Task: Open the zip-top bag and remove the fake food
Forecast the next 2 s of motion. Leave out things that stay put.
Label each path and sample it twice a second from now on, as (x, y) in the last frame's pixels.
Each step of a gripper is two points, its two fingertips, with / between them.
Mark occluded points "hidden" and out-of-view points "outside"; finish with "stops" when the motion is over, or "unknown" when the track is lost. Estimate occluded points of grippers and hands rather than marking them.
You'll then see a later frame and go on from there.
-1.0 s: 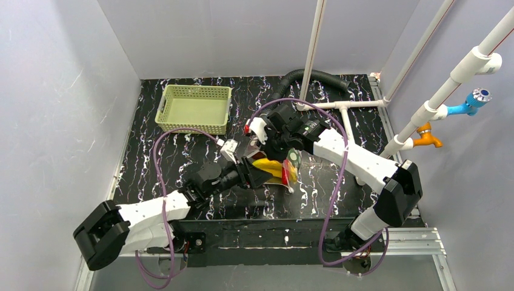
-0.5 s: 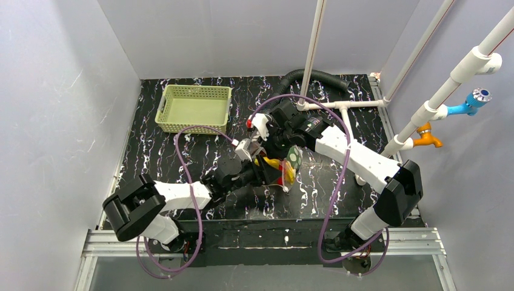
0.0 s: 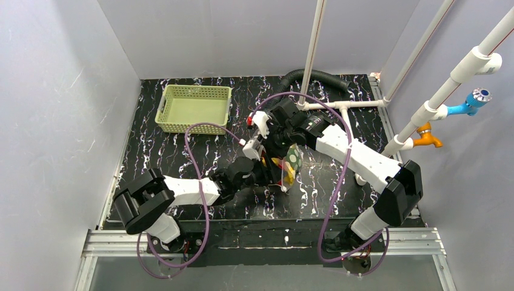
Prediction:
red fake chili pepper: (280, 172) (279, 171) (273, 172) (264, 173) (259, 175)
robot's left gripper: (279, 173)/(287, 172) (281, 174)/(283, 174) (272, 173)/(275, 172) (264, 176)/(267, 175) (259, 179)/(262, 179)

